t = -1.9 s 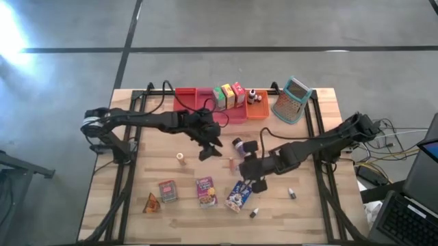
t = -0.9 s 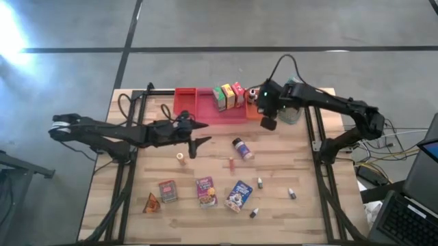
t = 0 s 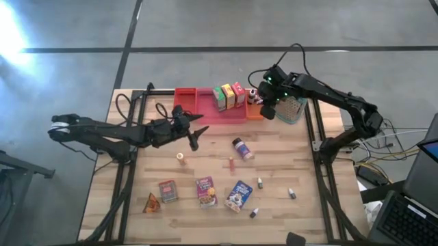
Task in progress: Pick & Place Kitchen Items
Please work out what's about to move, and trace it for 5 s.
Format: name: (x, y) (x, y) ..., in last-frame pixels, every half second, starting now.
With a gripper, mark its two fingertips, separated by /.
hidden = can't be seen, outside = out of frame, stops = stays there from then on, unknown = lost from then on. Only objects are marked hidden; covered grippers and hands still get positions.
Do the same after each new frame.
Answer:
robot's right gripper: (261, 103)/(261, 101) (258, 100)/(259, 99) (259, 101)/(260, 99) (259, 104)/(260, 102) (259, 103)/(260, 101) (259, 102)/(260, 100) (260, 100)/(261, 97) (259, 102)/(261, 98) (258, 102)/(258, 101) (257, 107)/(257, 107) (259, 117)/(259, 117)

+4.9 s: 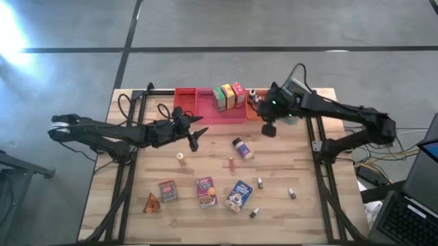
robot's right gripper: (258, 116)/(258, 116) (263, 117)/(263, 117) (260, 106)/(260, 106) (256, 103)/(256, 103) (258, 107)/(258, 107) (258, 106)/(258, 106) (258, 108)/(258, 108) (260, 108)/(260, 108) (262, 109)/(262, 109) (264, 122)/(264, 122) (274, 118)/(274, 118)

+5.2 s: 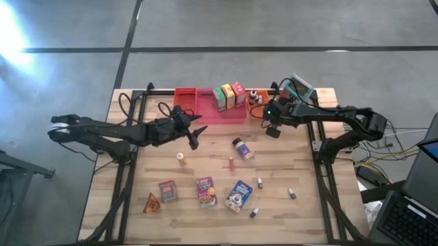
robot's right gripper: (274, 117)/(274, 117) (268, 118)/(268, 118) (263, 118)/(263, 118) (258, 118)/(258, 118) (255, 119)/(255, 119) (252, 121)/(252, 121) (252, 118)/(252, 118) (250, 123)/(250, 123) (262, 128)/(262, 128) (267, 132)/(267, 132) (259, 151)/(259, 151)

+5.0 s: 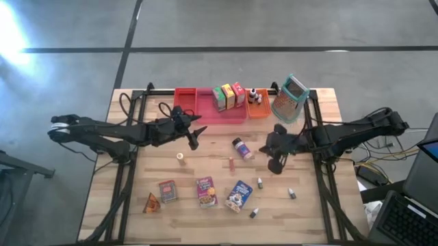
small white-capped dropper bottle: (292, 193) hidden hidden hidden hidden hidden hidden hidden hidden hidden (246, 159)
robot's left gripper: (201, 117)/(207, 127) (200, 120)/(206, 129) (201, 121)/(206, 130) (201, 126)/(206, 135) (201, 126)/(206, 135) (201, 127)/(205, 136) (200, 127)/(205, 136) (200, 127)/(205, 136) (201, 126)/(206, 135) (206, 133)/(208, 143) (216, 142)/(214, 154)
robot's right gripper: (259, 151)/(259, 151) (272, 173)/(272, 173) (291, 190)/(291, 189) (292, 189)/(298, 185) (289, 189)/(297, 185) (289, 192)/(295, 188) (288, 193)/(294, 190) (290, 193)/(292, 192) (288, 188)/(290, 187) (267, 167)/(269, 165) (242, 157)/(243, 154)

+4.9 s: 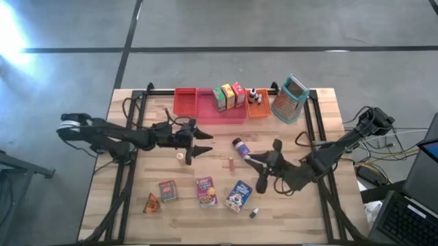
small white-capped dropper bottle: (248, 158) (238, 161) (232, 163) (231, 164) (230, 165) (230, 165) (230, 166) (231, 167) (268, 202) hidden hidden
robot's left gripper: (214, 138)/(213, 149) (224, 155)/(219, 168) (233, 158)/(228, 170) (236, 163)/(230, 176) (235, 165)/(232, 173) (235, 166)/(232, 172) (235, 166)/(232, 172) (235, 167)/(232, 173) (233, 167)/(231, 172) (224, 150)/(224, 156) (224, 150)/(224, 156)
robot's right gripper: (245, 159)/(246, 156) (233, 161)/(234, 158) (228, 165)/(229, 162) (227, 164)/(228, 161) (227, 166)/(228, 162) (227, 166)/(228, 163) (226, 167)/(228, 163) (227, 167)/(228, 161) (231, 168)/(234, 158) (268, 173)/(271, 168) (302, 204)/(307, 199)

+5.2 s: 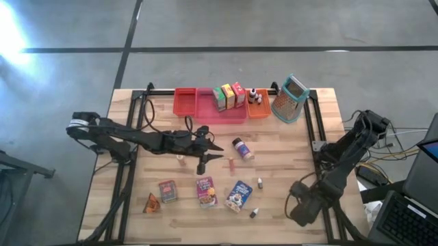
small white-capped dropper bottle: hidden hidden hidden hidden hidden hidden hidden hidden hidden (266, 186) (247, 172)
robot's left gripper: (223, 150)/(223, 156) (224, 150)/(224, 156) (224, 150)/(224, 155) (224, 150)/(224, 155) (224, 150)/(224, 155) (224, 150)/(224, 155) (224, 150)/(224, 156) (224, 150)/(224, 155) (224, 150)/(224, 155) (224, 152)/(223, 158) (230, 160)/(227, 172)
robot's right gripper: (303, 213)/(308, 207) (300, 214)/(303, 209) (296, 214)/(300, 208) (295, 213)/(298, 208) (295, 215)/(298, 211) (298, 216)/(300, 210) (299, 215)/(300, 210) (298, 213)/(299, 210) (289, 208)/(290, 205) (261, 187)/(262, 183) (242, 173)/(242, 169)

